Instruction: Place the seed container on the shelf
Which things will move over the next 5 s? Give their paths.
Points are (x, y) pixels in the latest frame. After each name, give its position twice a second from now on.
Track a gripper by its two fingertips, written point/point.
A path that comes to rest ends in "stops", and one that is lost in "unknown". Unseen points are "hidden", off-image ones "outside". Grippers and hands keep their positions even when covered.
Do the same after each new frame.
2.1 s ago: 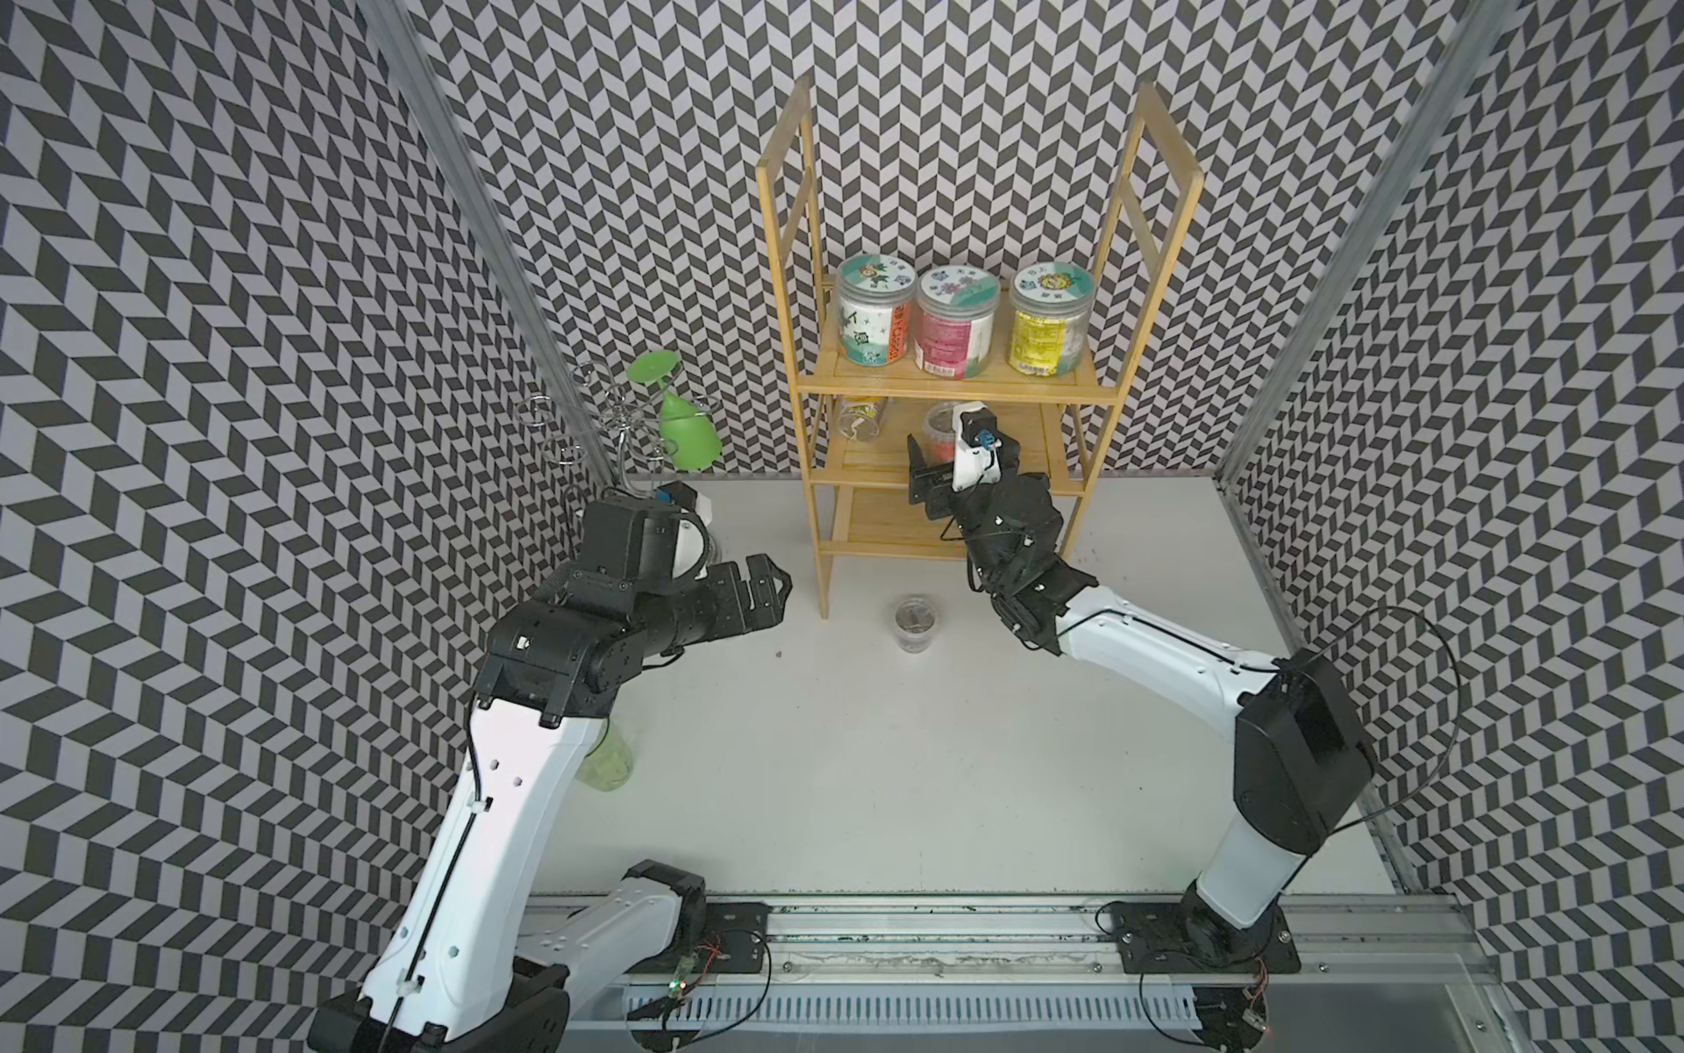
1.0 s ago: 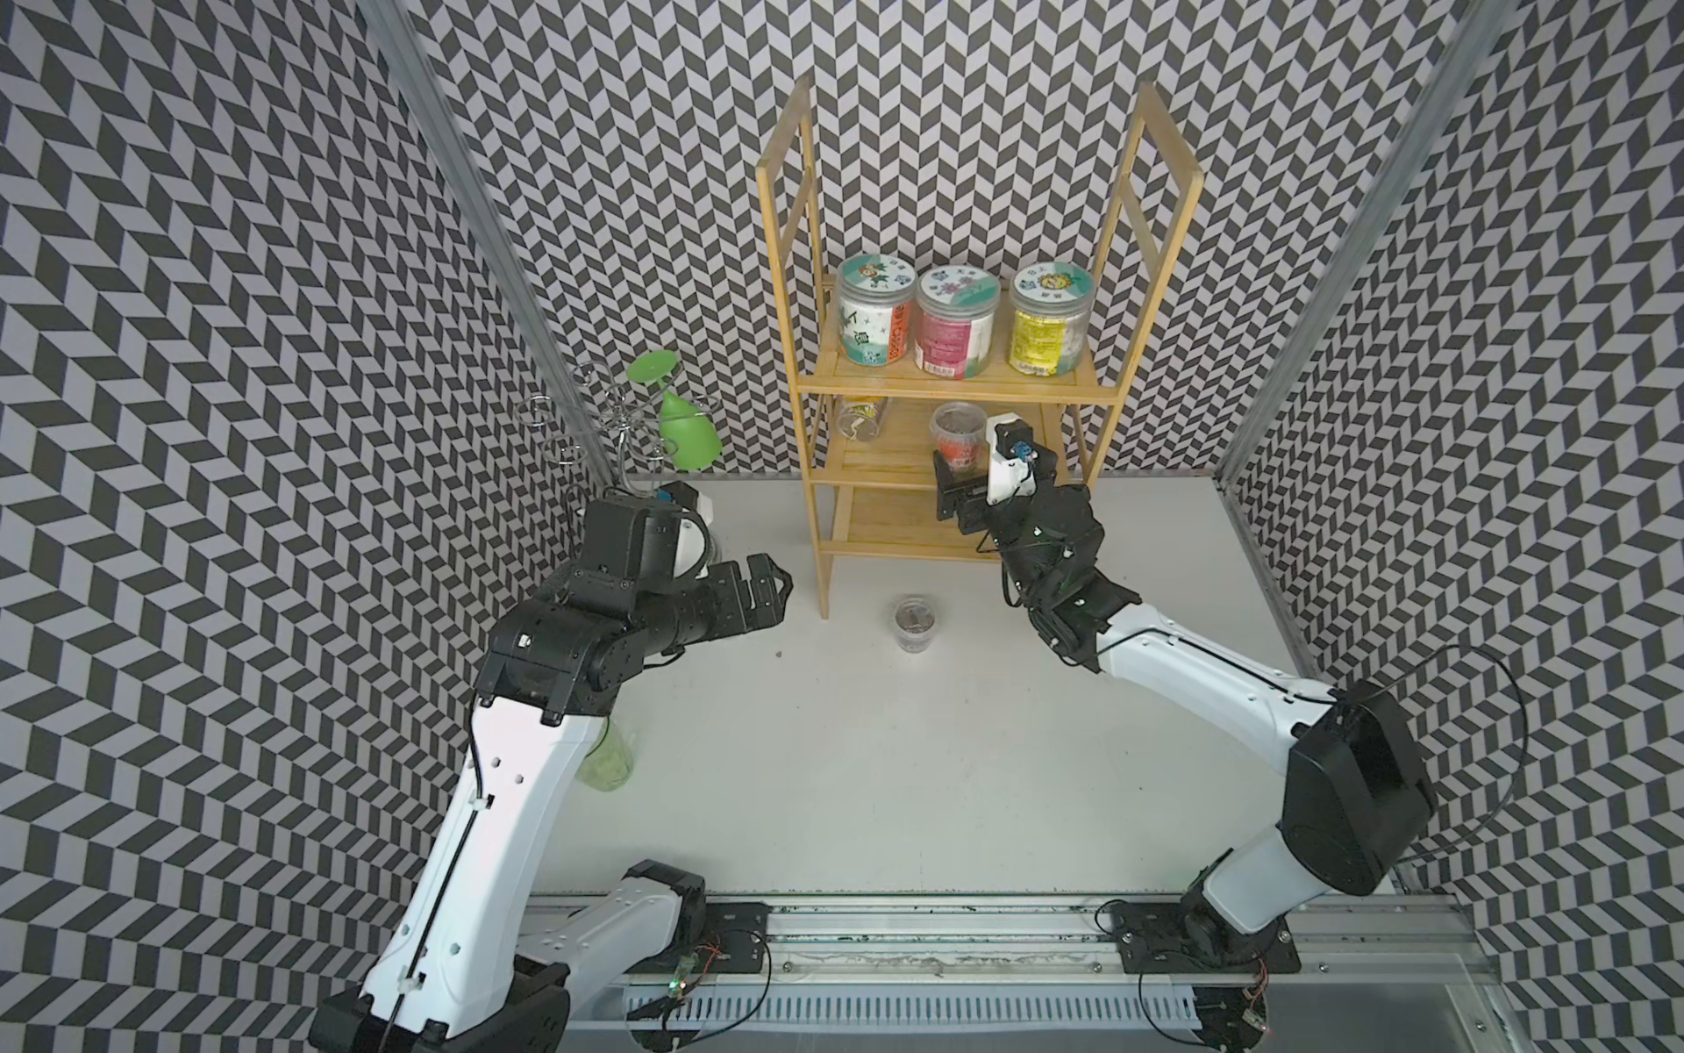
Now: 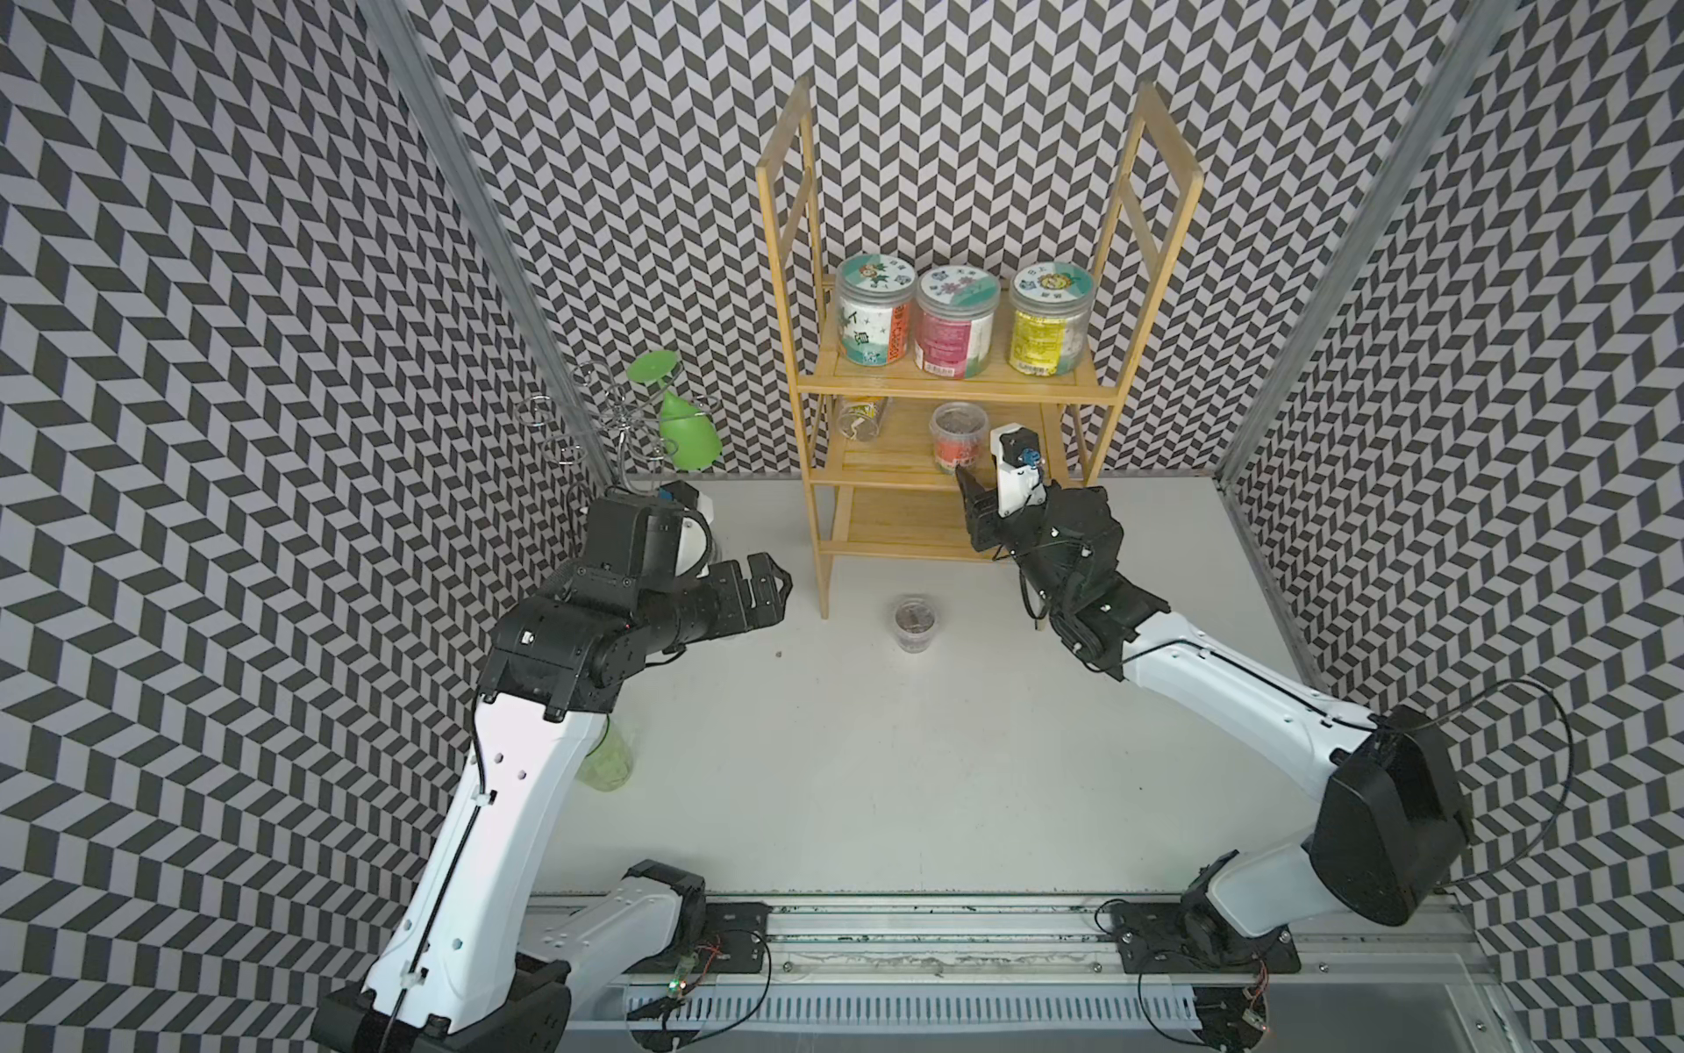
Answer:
small clear seed container with red label: (958, 437) (951, 432) (932, 425) stops
robot's left gripper: (715, 599)/(789, 582) (714, 599)/(787, 581) (714, 599)/(787, 581) (714, 599)/(787, 581) (712, 598)/(786, 580) (758, 632)/(827, 624) (845, 673)/(918, 679) (886, 660)/(953, 660) (883, 640)/(948, 639) stops
robot's right gripper: (958, 468)/(992, 456) (948, 458)/(976, 448) (929, 444)/(958, 434) (916, 451)/(950, 437) (955, 480)/(997, 461) (1003, 609)/(1046, 581) (1053, 642)/(1099, 622) (1085, 652)/(1133, 633) (1104, 654)/(1154, 636) stops

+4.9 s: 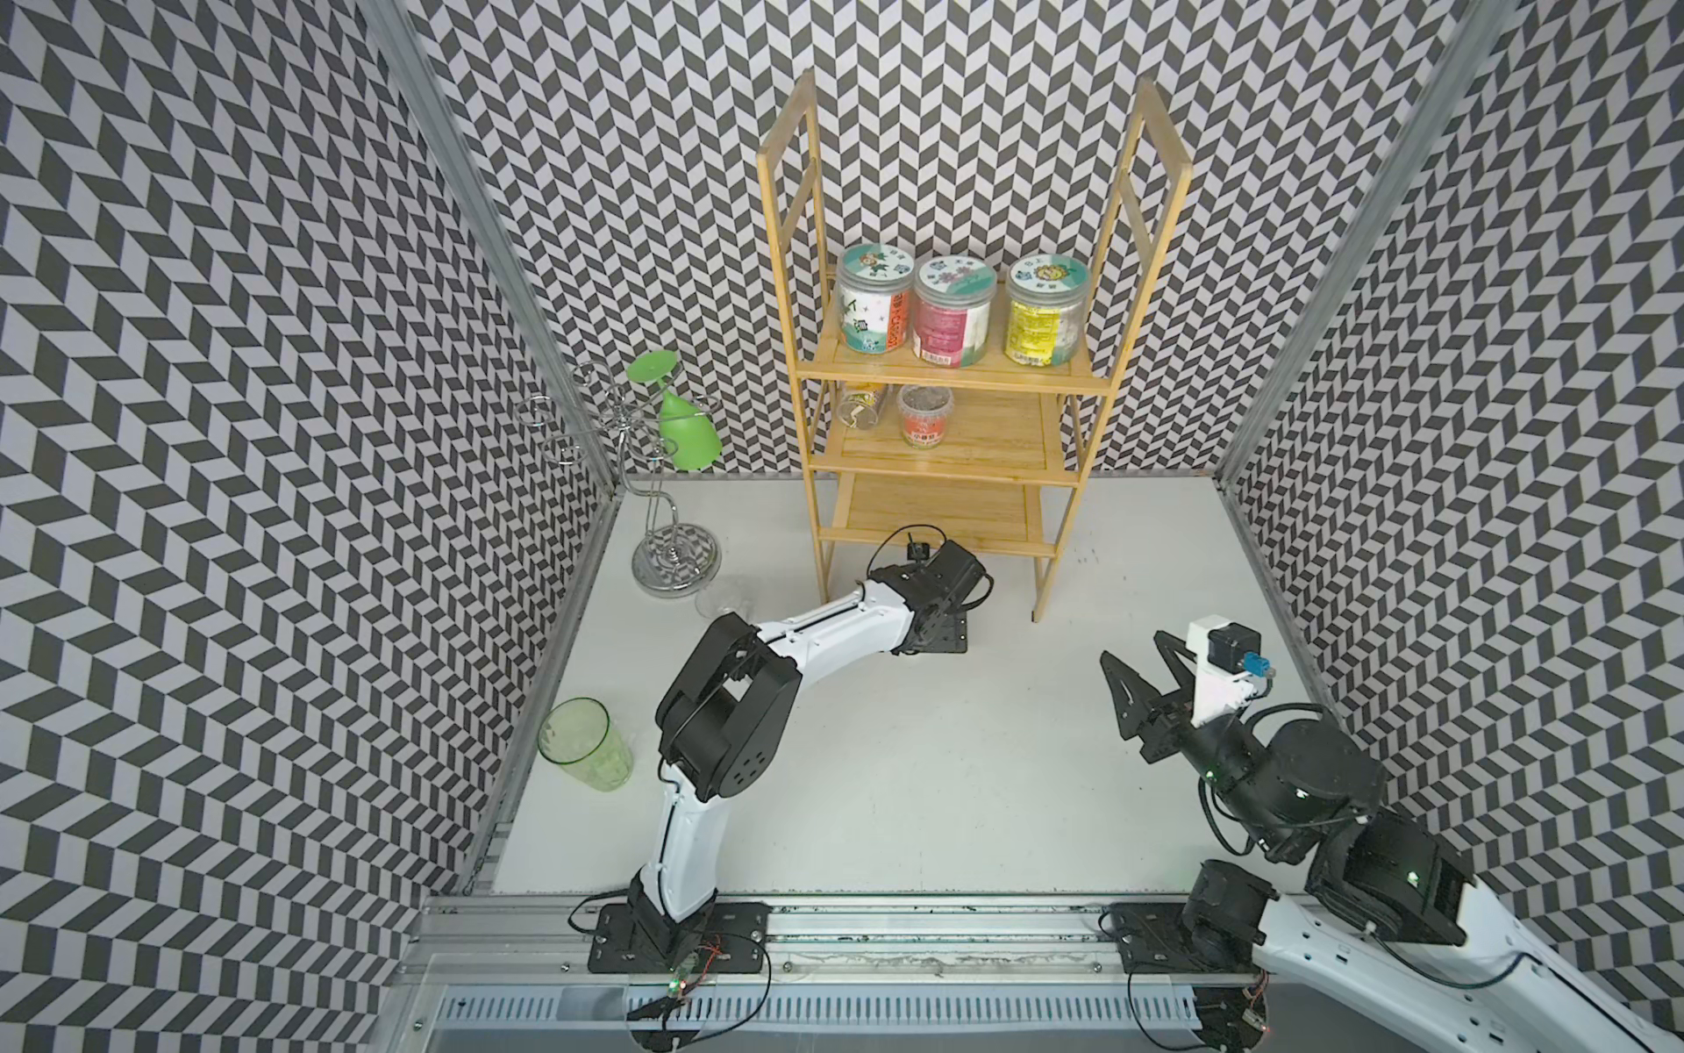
robot's left gripper: (888, 630)/(946, 631) (891, 622)/(948, 622) (896, 620)/(951, 621) (897, 623)/(947, 625) (897, 624)/(941, 628) (889, 594)/(939, 600) (871, 592)/(922, 606) (863, 604)/(914, 625) (862, 614)/(911, 640) stops
robot's right gripper: (1100, 656)/(1151, 638) (1092, 657)/(1143, 637) (1089, 657)/(1141, 637) (1089, 657)/(1140, 636) (1088, 657)/(1140, 635) (1063, 667)/(1115, 628) (989, 691)/(1034, 629) (941, 700)/(978, 623) (905, 689)/(943, 615) (882, 679)/(918, 606) (871, 671)/(900, 611)

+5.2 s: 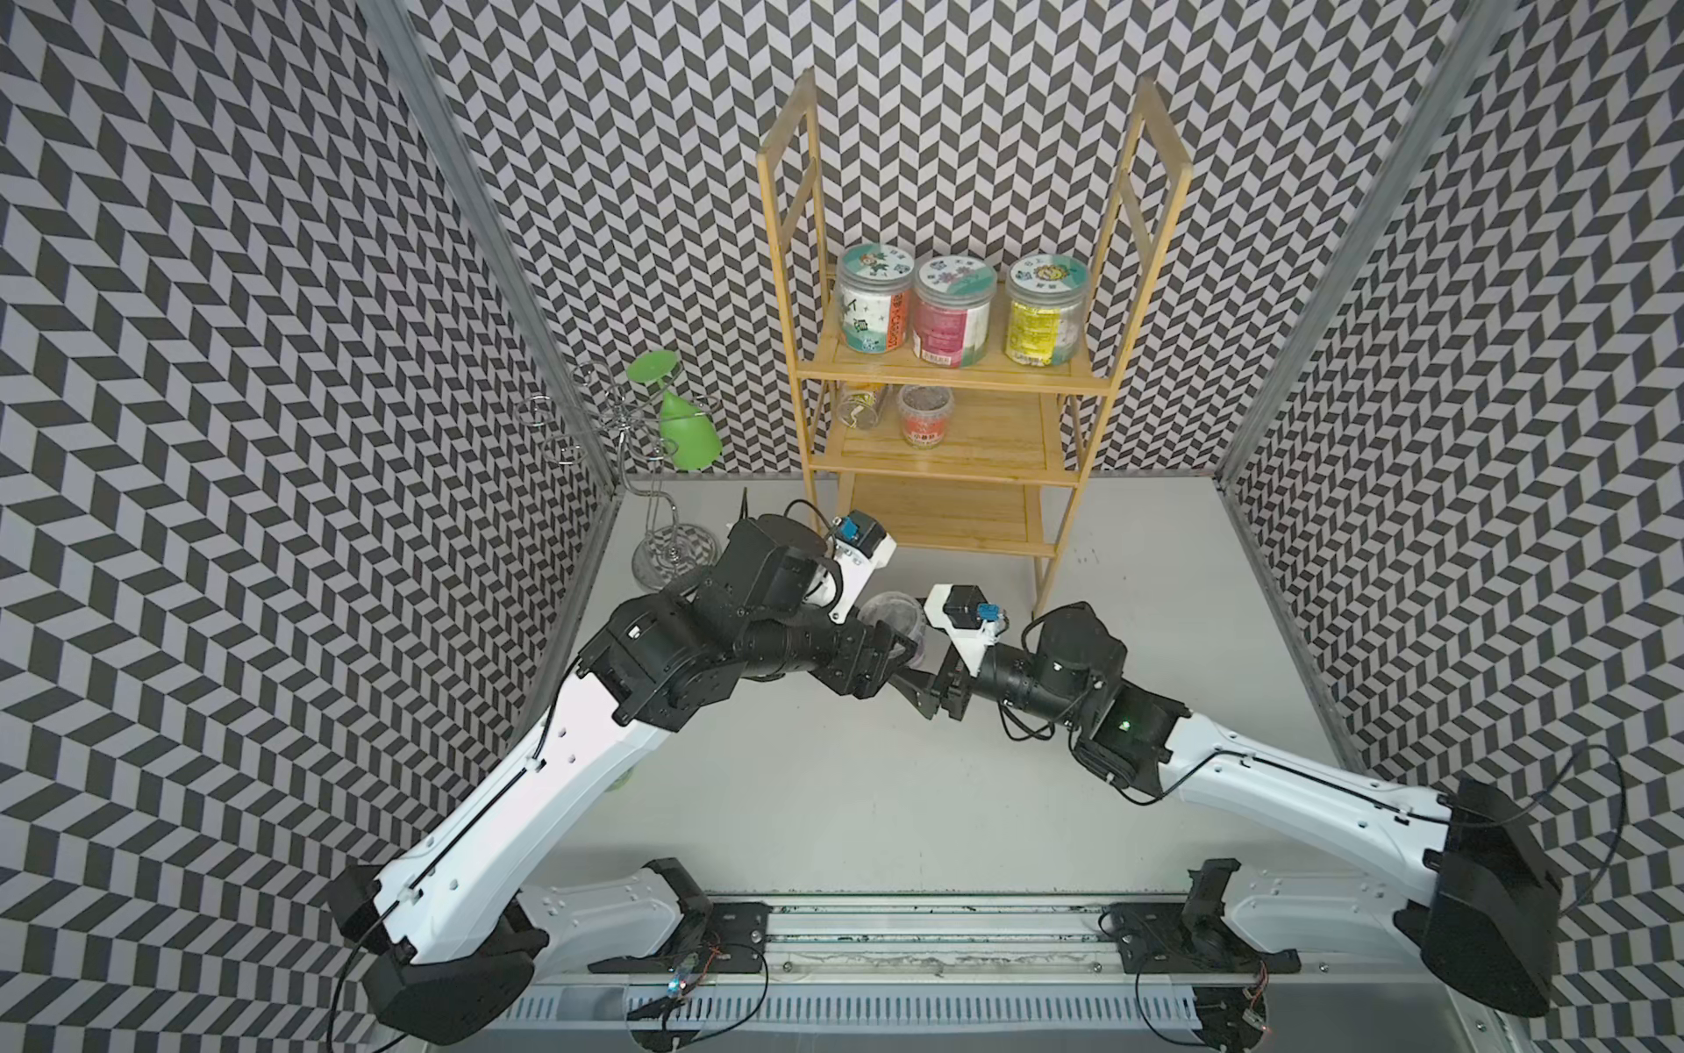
small clear seed container with purple label: (892, 629) (890, 626) (898, 612) (938, 567) (969, 521) (983, 474) (999, 436) (1005, 430) stops
robot's left gripper: (866, 621)/(914, 651) (861, 618)/(909, 648) (844, 607)/(912, 649) (750, 538)/(837, 566) (668, 536)/(763, 534) (650, 537)/(746, 532) (644, 536)/(742, 533) (635, 535)/(735, 532) (626, 536)/(727, 531) stops
robot's right gripper: (871, 666)/(897, 609) (872, 657)/(896, 608) (876, 649)/(898, 608) (895, 623)/(924, 586) (943, 510)/(989, 496) (967, 455)/(1016, 451) (970, 438)/(1018, 437) (977, 433)/(1026, 433) (978, 418)/(1028, 421) stops

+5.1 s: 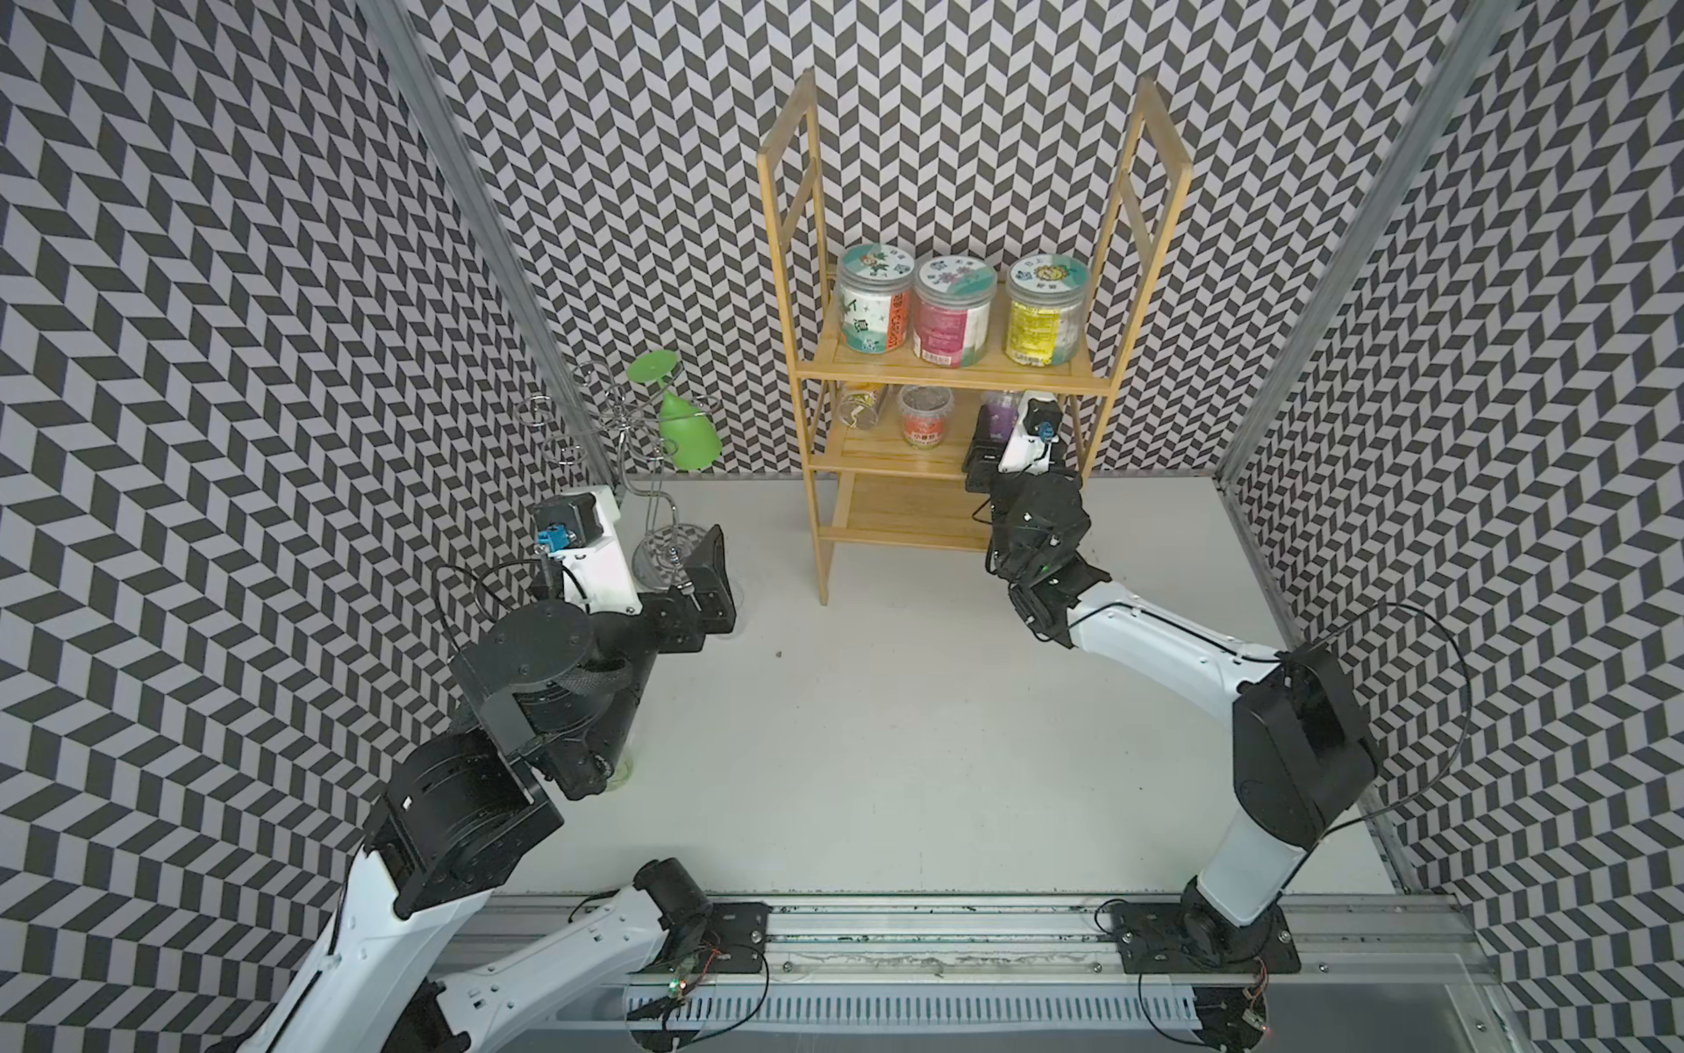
robot's right gripper: (984, 407)/(1034, 412) (987, 407)/(1035, 412) (984, 423)/(1037, 427) (978, 425)/(1042, 428) (974, 426)/(1047, 429) (975, 438)/(1051, 440) (986, 447)/(1059, 447) (997, 453)/(1047, 453) (997, 436)/(1046, 437) (991, 431)/(1040, 431) (973, 434)/(1022, 430)

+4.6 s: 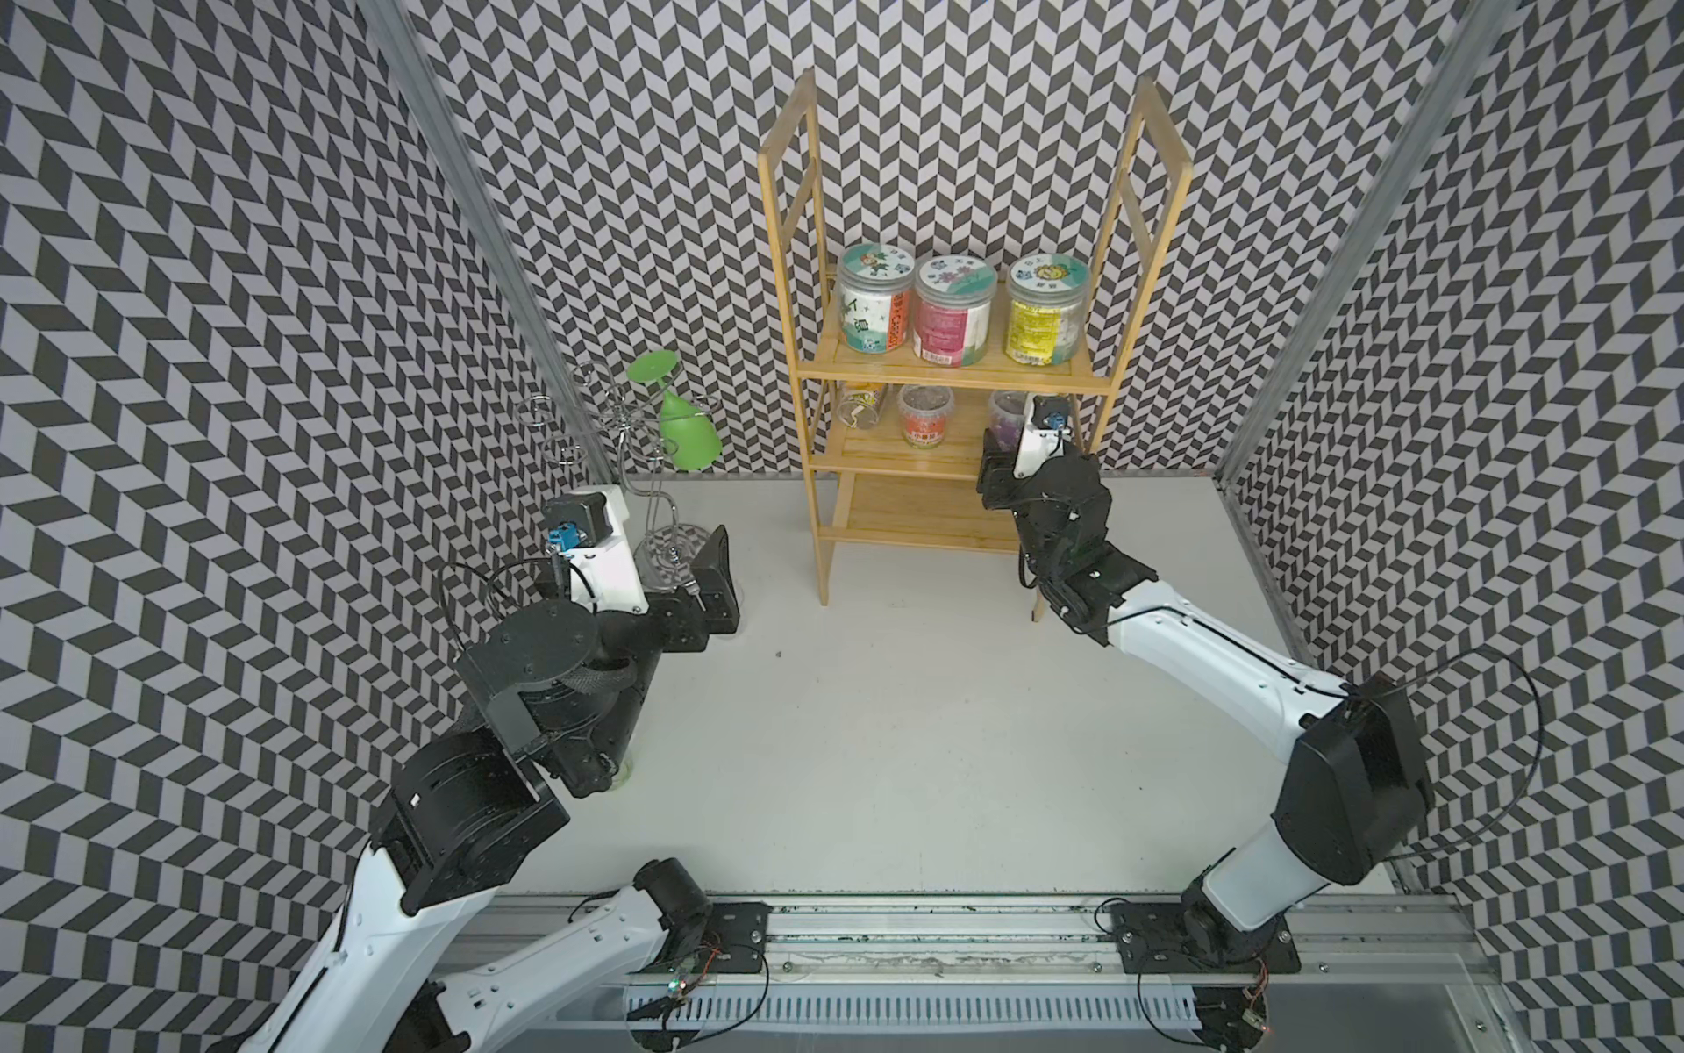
robot's left gripper: (624, 534)/(726, 531) (623, 534)/(726, 531) (624, 534)/(726, 531) (649, 521)/(750, 519) (674, 558)/(760, 540) (669, 597)/(742, 567) (652, 596)/(725, 570) (598, 633)/(670, 598) (613, 636)/(680, 607) (657, 623)/(723, 609) (661, 613)/(727, 601)
robot's right gripper: (988, 431)/(1037, 431) (971, 435)/(1021, 430) (970, 442)/(1032, 434) (1014, 493)/(1081, 482) (1009, 609)/(1073, 596) (1091, 603)/(1165, 612) (1198, 583)/(1276, 613) (1143, 613)/(1213, 631) (1121, 599)/(1189, 609) stops

